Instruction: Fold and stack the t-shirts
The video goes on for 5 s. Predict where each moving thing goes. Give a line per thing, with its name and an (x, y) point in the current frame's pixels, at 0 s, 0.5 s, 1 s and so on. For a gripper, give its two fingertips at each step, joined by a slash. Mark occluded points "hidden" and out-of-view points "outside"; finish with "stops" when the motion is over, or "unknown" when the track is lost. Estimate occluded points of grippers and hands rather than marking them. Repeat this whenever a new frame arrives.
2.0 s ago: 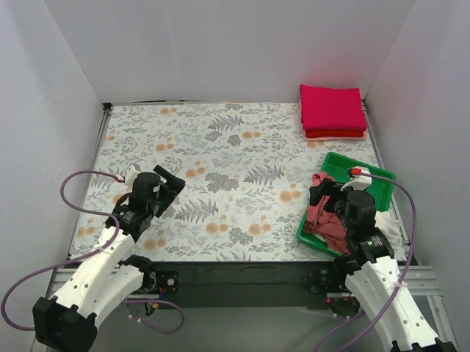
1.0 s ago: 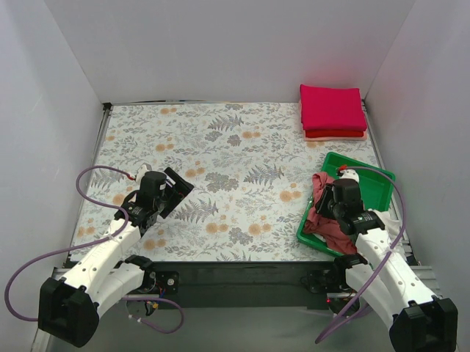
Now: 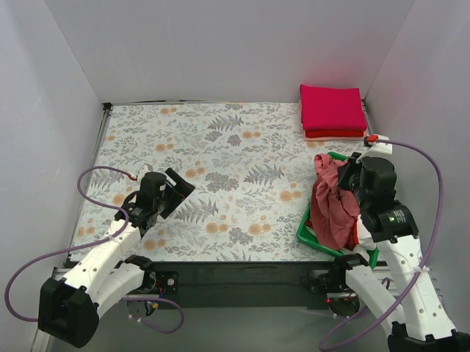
salmon pink t-shirt: (333, 203) (334, 167) (316, 141) (266, 145) (242, 179) (236, 188) (236, 188) (236, 185) (230, 175) (182, 177) (111, 188)
robot's left gripper: (177, 204)/(194, 186) (179, 203)/(196, 186) (179, 204)/(196, 187) (178, 204)/(195, 188) (178, 206)/(195, 190) (183, 220)/(200, 204) (192, 210)/(203, 200) (196, 203)/(197, 202) (188, 167)/(189, 166) (154, 115)/(155, 115) (89, 105)/(90, 105)
robot's right gripper: (340, 168)/(341, 168) (361, 137)/(362, 137) (336, 99)/(337, 99) (274, 112)/(275, 112) (249, 144)/(249, 143) (269, 193)/(283, 185) (276, 200)/(291, 191) (274, 206)/(279, 202) (285, 162)/(285, 162) (318, 115)/(318, 115) (361, 100)/(361, 100)

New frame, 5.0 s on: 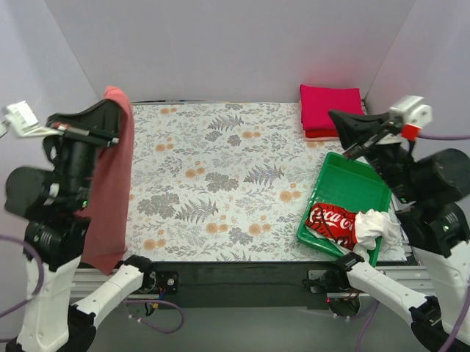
salmon pink t-shirt: (106, 189) (171, 198) (193, 202) (195, 202) (203, 205) (208, 205) (214, 205) (215, 197) (216, 172) (220, 151) (217, 192)
robot's left gripper: (119, 92)/(121, 92) (238, 142)/(259, 136) (185, 178)/(204, 161) (168, 213)/(186, 193) (170, 206)/(189, 186) (162, 195)/(178, 174) (164, 182)/(174, 169) (170, 166)/(171, 164) (137, 120)/(138, 119) (58, 117)/(59, 117) (17, 138)/(18, 139)
robot's right gripper: (327, 108)/(327, 108) (294, 142)/(298, 140) (254, 157)/(275, 145) (224, 171)/(239, 162) (260, 189)/(279, 185) (267, 167)/(288, 164) (267, 165)/(285, 163) (276, 152)/(276, 152) (298, 117)/(298, 117) (355, 97)/(355, 97) (384, 96)/(384, 96)

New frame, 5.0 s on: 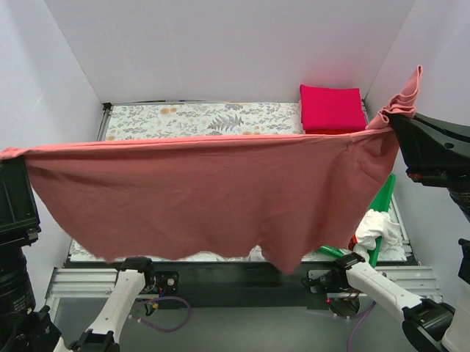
salmon pink t-shirt: (218, 192) (205, 187) (228, 204) (228, 202) (228, 202) (226, 198) (218, 182) (215, 176) stops
robot's left gripper: (11, 145)/(12, 145) (93, 80)/(94, 79) (122, 157)/(136, 138) (145, 162)/(159, 143) (162, 173)/(177, 155) (155, 163)/(169, 145) (144, 151)/(156, 132) (140, 145)/(152, 127) (151, 160)/(165, 140) (188, 201)/(205, 185) (191, 202)/(208, 187)
robot's right gripper: (391, 102)/(391, 102) (296, 56)/(296, 56) (246, 133)/(265, 127) (260, 140)/(281, 135) (269, 160)/(290, 158) (257, 149)/(276, 147) (243, 130)/(259, 128) (240, 125)/(256, 123) (253, 150)/(273, 146) (270, 194)/(288, 195) (270, 193)/(270, 193)

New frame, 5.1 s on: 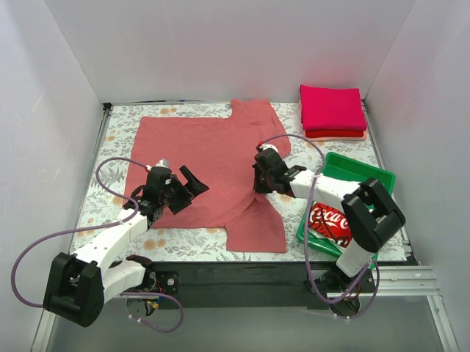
robot's left gripper: (191, 202)/(208, 187) (191, 203)/(209, 189) (190, 203)/(207, 189) (187, 205)/(205, 190) (187, 205)/(205, 190) (186, 205)/(205, 190) (183, 206)/(202, 191) (180, 209)/(199, 193) (179, 199)/(197, 182) (177, 200)/(196, 183) (173, 199)/(192, 181)
robot's right gripper: (254, 188)/(255, 188) (241, 191)/(262, 189) (248, 191)/(270, 189) (250, 194)/(272, 192) (255, 193)/(277, 192) (252, 187)/(274, 185) (262, 190)/(284, 190) (276, 200)/(299, 200) (255, 199)/(276, 195) (256, 223)/(277, 220) (262, 226)/(284, 222)

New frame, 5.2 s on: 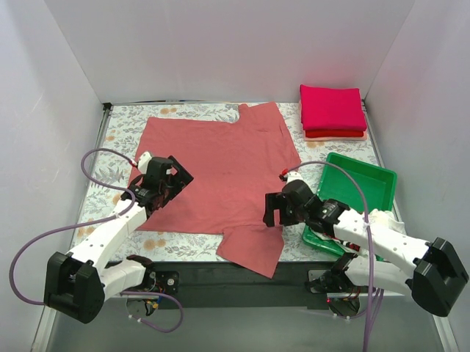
robot's left gripper: (171, 194)/(190, 176) (152, 168)/(168, 148) (149, 165)/(164, 147) (145, 157)/(159, 139) (139, 164)/(153, 143) (148, 223)/(158, 198) (135, 236)/(140, 209) (132, 233)/(136, 210) (134, 218)/(134, 217) (135, 218)/(135, 217) (136, 214)/(136, 213)
robot's right gripper: (264, 218)/(287, 215) (273, 161)/(296, 161) (270, 151)/(290, 150) (266, 141)/(285, 140) (274, 140)/(296, 137) (286, 180)/(309, 177) (286, 175)/(309, 172) (286, 175)/(309, 172) (286, 176)/(309, 173) (266, 195)/(286, 187) (258, 248)/(275, 234)

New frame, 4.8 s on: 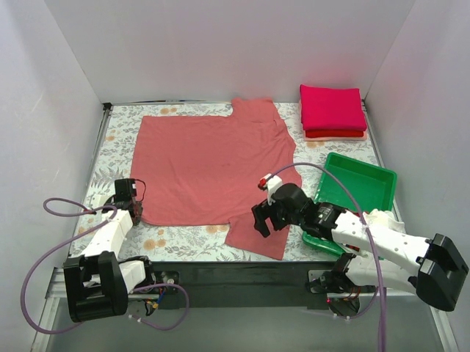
salmon pink t-shirt: (220, 173) (220, 173) (220, 173) (220, 173) (219, 170) (218, 164) (218, 159) (218, 155) stops
robot's left gripper: (134, 216)/(135, 215) (136, 215)/(137, 214) (137, 215)/(137, 214) (138, 213)/(139, 211) (139, 201)/(139, 199) (137, 190)/(137, 188) (137, 180)/(137, 179) (137, 177)/(138, 175) (138, 174)/(138, 173) (129, 164)/(136, 141) (150, 190)/(159, 168)
robot's right gripper: (255, 225)/(273, 212) (262, 258)/(276, 246) (269, 249)/(272, 247) (274, 246)/(274, 246) (275, 212)/(275, 212) (275, 191)/(275, 191) (275, 174)/(275, 174) (273, 163)/(273, 163) (275, 157)/(275, 157) (266, 151)/(286, 145) (251, 181)/(268, 178)

